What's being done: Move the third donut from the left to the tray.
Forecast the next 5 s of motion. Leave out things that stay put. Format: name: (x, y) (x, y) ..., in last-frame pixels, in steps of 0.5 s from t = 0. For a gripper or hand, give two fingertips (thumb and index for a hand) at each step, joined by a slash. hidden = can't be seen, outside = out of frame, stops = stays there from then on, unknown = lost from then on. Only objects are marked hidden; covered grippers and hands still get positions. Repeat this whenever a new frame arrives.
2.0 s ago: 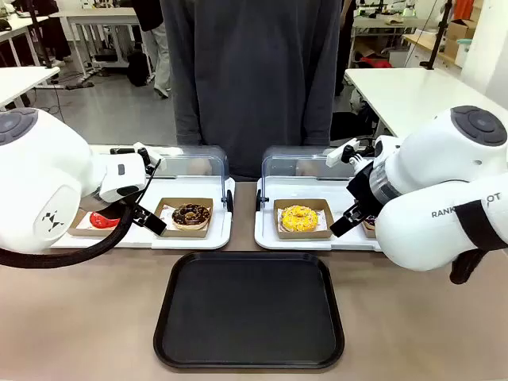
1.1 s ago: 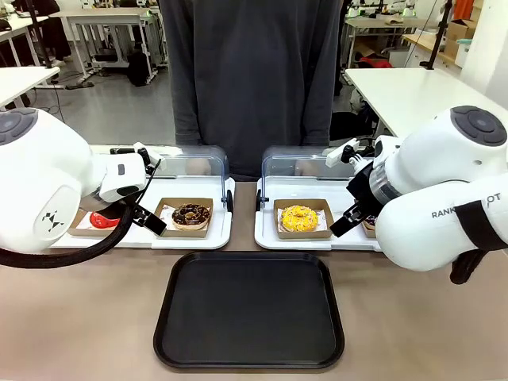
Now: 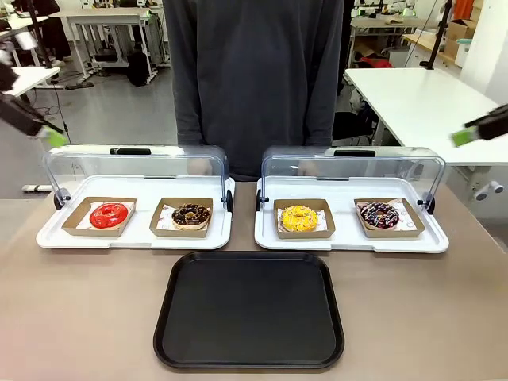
robot's left gripper: (59, 151)/(58, 141) outside outside stops
robot's right gripper: (465, 133)/(453, 142) outside outside stops

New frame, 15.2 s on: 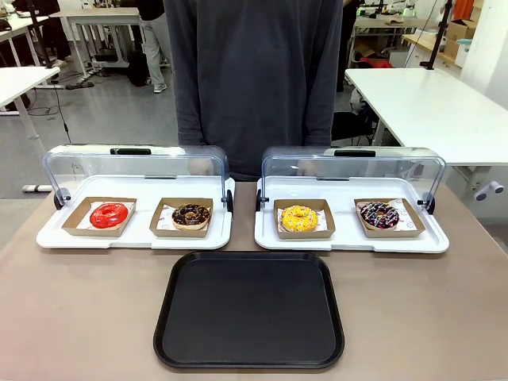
hand on the right: (299, 177)/(305, 188) (299, 177)/(305, 188) (299, 177)/(305, 188) (299, 177)/(305, 188) (299, 177)/(305, 188) (299, 177)/(305, 188) (299, 177)/(305, 188) (297, 176)/(303, 187) (295, 149)/(295, 161) (297, 119)/(296, 140) (294, 129)/(298, 153)

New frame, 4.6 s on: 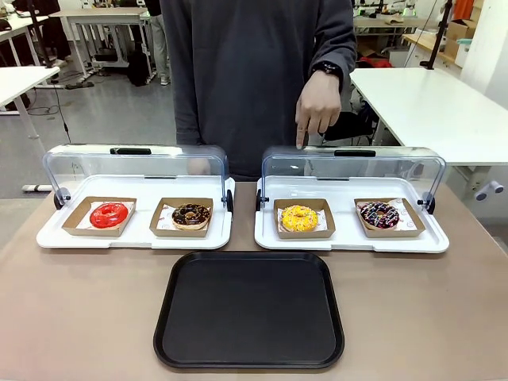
hand on the left: (209, 176)/(202, 187) (200, 176)/(194, 187) (175, 176)/(168, 187) (198, 176)/(191, 187) (208, 176)/(202, 187) stops
robot's right gripper: outside outside outside outside (498, 110)/(504, 125) (392, 131)/(395, 160) (354, 181)/(357, 216) (354, 187)/(358, 223) (347, 189)/(350, 224) (322, 200)/(326, 232) (320, 208)/(325, 238)

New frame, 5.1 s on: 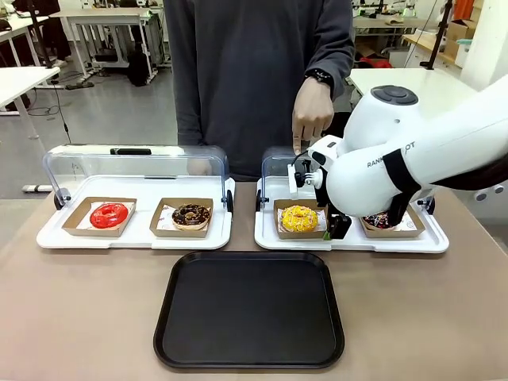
yellow donut in cardboard box: (302, 218) (302, 218) (302, 218) (302, 218) (299, 218) (299, 216) (301, 210) (304, 199) (300, 200) (275, 224) (246, 260)
hand on the right: (294, 131)/(298, 155) (294, 131)/(298, 155) (294, 131)/(298, 155) (294, 131)/(298, 155) (294, 131)/(298, 155) (284, 139)/(290, 157) (281, 151)/(288, 164) (291, 167)/(297, 179) (298, 177)/(303, 188) (299, 177)/(305, 188) outside
robot's right gripper: (321, 209)/(325, 239) (321, 210)/(325, 240) (322, 213)/(325, 242) (321, 229)/(322, 235) (321, 233)/(322, 239) (321, 235)/(321, 235) (321, 235)/(321, 236) (328, 220)/(328, 221) (324, 226)/(324, 227) (302, 254)/(301, 254) (274, 293)/(274, 294)

